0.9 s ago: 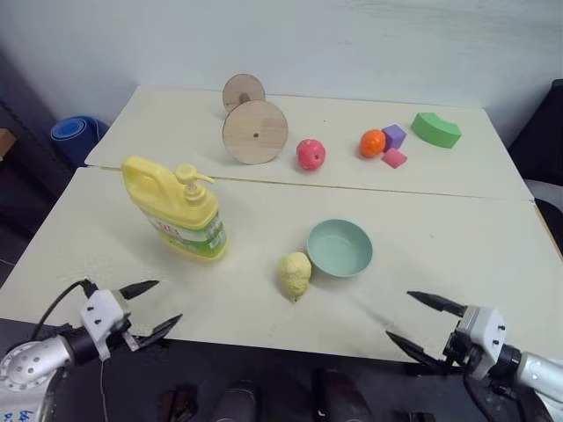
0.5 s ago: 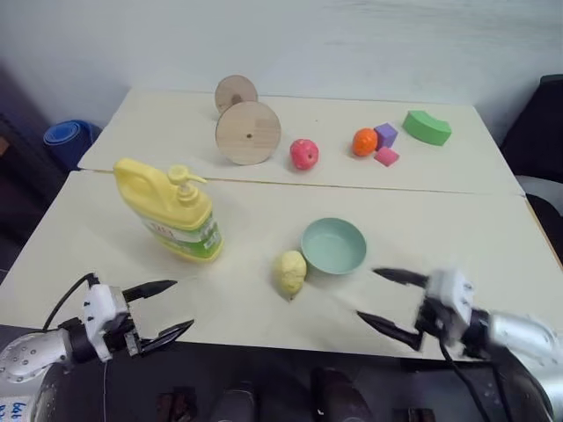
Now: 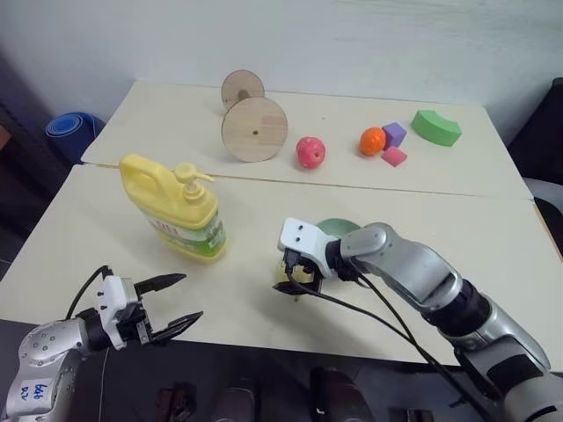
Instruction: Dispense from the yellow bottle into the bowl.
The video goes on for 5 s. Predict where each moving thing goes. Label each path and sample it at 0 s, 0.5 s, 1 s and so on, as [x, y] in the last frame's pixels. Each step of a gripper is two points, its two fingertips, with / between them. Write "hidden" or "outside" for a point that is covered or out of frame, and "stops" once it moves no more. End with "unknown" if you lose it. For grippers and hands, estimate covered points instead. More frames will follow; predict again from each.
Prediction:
yellow pear-shaped lump: [293, 274] [293, 274] [293, 258] [292, 242] [410, 243] [445, 251] [449, 254] [449, 254] hidden [449, 254] [449, 254]
pale green bowl: [338, 246] [338, 246] [338, 246] [338, 246] [338, 246] [338, 246] [338, 246] [319, 236] [271, 187] [229, 186] [232, 190]
left gripper: [186, 275]/[203, 311] [192, 274]/[210, 310] [198, 271]/[216, 308] [205, 269]/[221, 306] [232, 253]/[245, 295] [225, 253]/[238, 293] [213, 252]/[229, 290] [152, 220]/[169, 243] [118, 134]/[122, 140] [182, 144]/[186, 149] [183, 146]/[186, 149]
right gripper: [286, 261]/[272, 288] [290, 262]/[287, 285] [291, 238]/[287, 265] [291, 215]/[288, 246] [419, 223]/[403, 242] [415, 211]/[393, 239] [332, 244]/[315, 268] [299, 248]/[291, 260] [258, 218]/[256, 226] [220, 217]/[217, 228] [220, 216]/[218, 226]

